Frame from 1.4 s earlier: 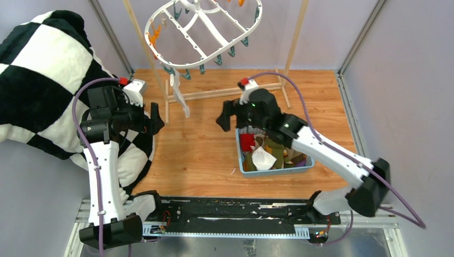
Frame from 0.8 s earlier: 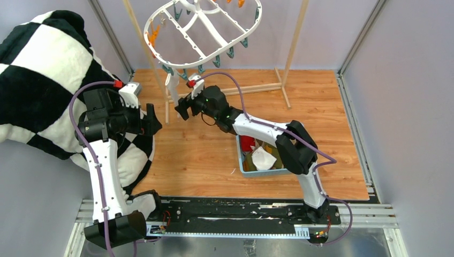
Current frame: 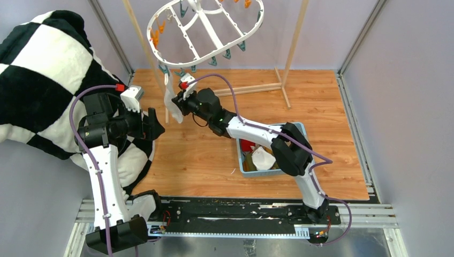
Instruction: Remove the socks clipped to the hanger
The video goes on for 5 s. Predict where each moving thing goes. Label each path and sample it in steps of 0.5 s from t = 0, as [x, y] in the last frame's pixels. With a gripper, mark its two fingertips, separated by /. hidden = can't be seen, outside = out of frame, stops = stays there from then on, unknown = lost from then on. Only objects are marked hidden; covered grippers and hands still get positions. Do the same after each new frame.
white sock: [172, 99] [182, 113] [187, 120] [191, 123] [191, 123] [191, 123] [190, 123] [190, 123] [191, 128] [191, 143] [189, 147]
white oval clip hanger: [205, 21] [203, 27] [196, 28] stops
left gripper: [152, 109]/[165, 130] [153, 109]/[172, 131] [173, 121]/[183, 136] [184, 131]/[187, 137] [187, 134]/[187, 137] [187, 134]/[187, 137] [187, 134]/[187, 137] [187, 135]/[187, 138] [186, 138]/[186, 140] [185, 140]/[185, 142] [185, 142]/[185, 144]
right gripper: [172, 99]/[179, 109] [183, 114]/[184, 116] [186, 123]/[187, 125] [191, 125]/[192, 128] [188, 104]/[199, 98] [179, 90]/[194, 78] [178, 82]/[190, 75] [179, 77]/[188, 73] [177, 77]/[189, 72] [183, 91]/[201, 80] [196, 129]/[208, 113]

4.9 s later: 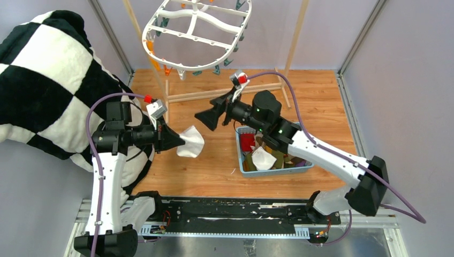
white sock: [190, 143] [190, 151] [193, 150] [240, 142] [277, 146] [277, 147] [279, 147] [279, 146] [279, 146] [279, 146] [275, 146]
left gripper: [184, 141]/[184, 143] [185, 141]/[187, 149] [182, 137]/[189, 156] [174, 129]/[185, 148] [173, 126]/[182, 146] [174, 126]/[181, 146] [171, 121]/[177, 143] [168, 115]/[173, 133] [168, 114]/[174, 126] [171, 119]/[177, 126] [173, 124]/[178, 126]
right gripper: [195, 115]/[210, 102] [198, 145]/[203, 134] [197, 150]/[198, 152] [246, 143]/[248, 146] [283, 146]/[286, 149] [276, 142]/[280, 145] [274, 136]/[285, 142] [294, 111]/[320, 121] [312, 106]/[345, 119] [311, 119]/[342, 134] [297, 123]/[331, 130]

